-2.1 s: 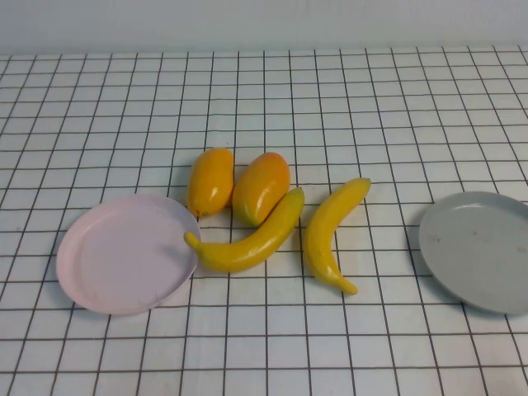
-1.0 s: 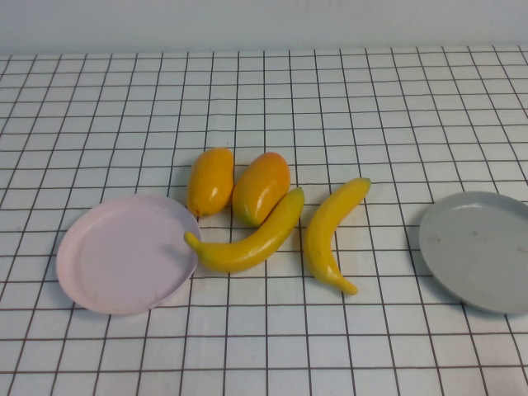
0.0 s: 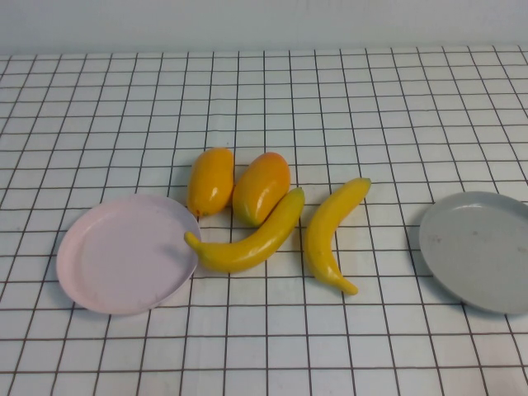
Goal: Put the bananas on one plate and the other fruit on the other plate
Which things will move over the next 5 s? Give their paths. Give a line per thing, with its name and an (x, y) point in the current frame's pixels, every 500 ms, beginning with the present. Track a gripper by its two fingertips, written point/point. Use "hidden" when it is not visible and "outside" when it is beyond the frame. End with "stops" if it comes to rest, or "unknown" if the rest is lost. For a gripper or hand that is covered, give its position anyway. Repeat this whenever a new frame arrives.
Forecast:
orange-yellow mango: (210, 181) (210, 181) (210, 181) (210, 181) (210, 181) (210, 181) (210, 181) (210, 181) (203, 166) (169, 186) (123, 226)
robot's left gripper: outside outside outside outside (23, 252)/(82, 271) (154, 146)/(205, 164) (193, 154)/(239, 168) (191, 171)/(236, 181) (197, 174)/(233, 182) (151, 122)/(192, 136) (99, 225)/(143, 236)

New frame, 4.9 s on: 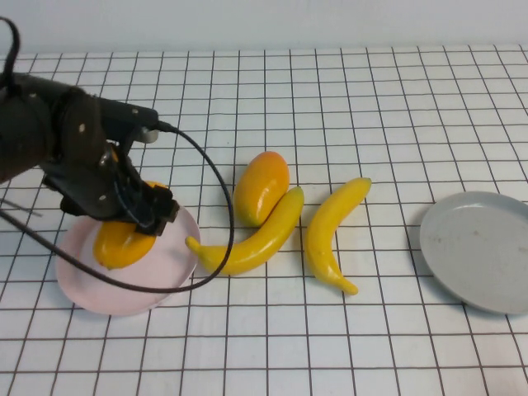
orange-yellow mango: (131, 224) (92, 230) stops
orange mango with green tip: (261, 188) (261, 188) (261, 188) (260, 189) (255, 179) (220, 151) (140, 212) (124, 239) (130, 257) stops
robot's left gripper: (114, 215)/(157, 227) (64, 237)/(119, 249) (189, 122)/(239, 144) (227, 174)/(269, 197) (242, 186)/(281, 208) (205, 126)/(241, 147) (99, 232)/(142, 248) (89, 233)/(136, 252) (98, 219)/(109, 224) (26, 257)/(27, 257) (14, 261)/(14, 261)

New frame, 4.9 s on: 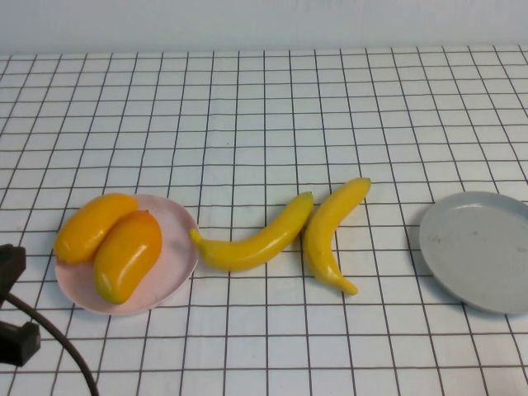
robot's left gripper: (15, 260)/(16, 260) outside outside outside outside outside outside outside outside outside outside
robot's right gripper: outside outside outside outside outside outside outside outside outside (473, 263)/(473, 263) (308, 233)/(328, 228)

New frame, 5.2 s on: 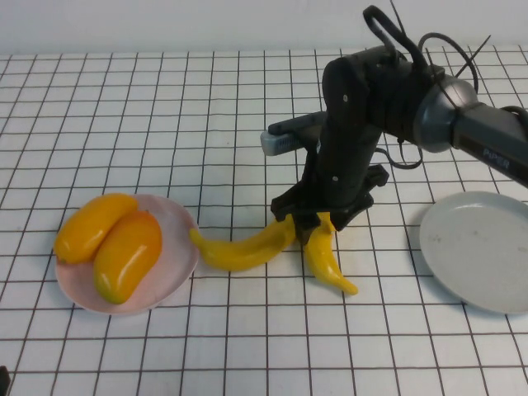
yellow banana: (329, 234) (329, 234) (337, 233) (430, 221) (523, 208) (518, 219) (512, 229) stops
robot's right gripper: (301, 237)/(331, 227) (300, 259)/(330, 244) (318, 274)/(347, 260) (353, 207)/(376, 193) (520, 255)/outside (504, 272)/outside (481, 234)/(511, 226) (325, 255)/(341, 226) (265, 249)/(266, 213) (253, 272)/(246, 237) (244, 270)/(240, 246)

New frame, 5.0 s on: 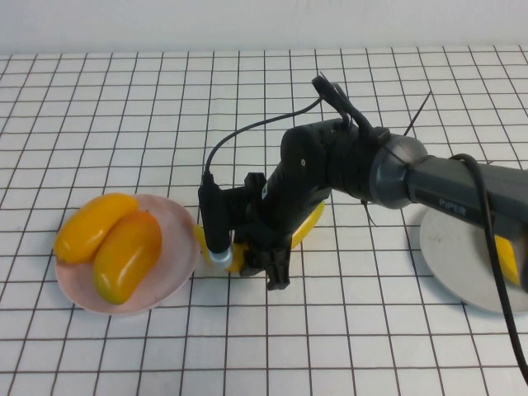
yellow banana: (264, 243) (352, 245) (440, 246) (484, 247) (480, 251) (477, 254) (474, 257) stops
robot's right gripper: (244, 270)/(240, 246) (332, 175)/(351, 158) (441, 242)/(468, 236) (440, 224)/(468, 222) (456, 216)/(476, 213) (501, 188)/(501, 188) outside outside outside outside outside

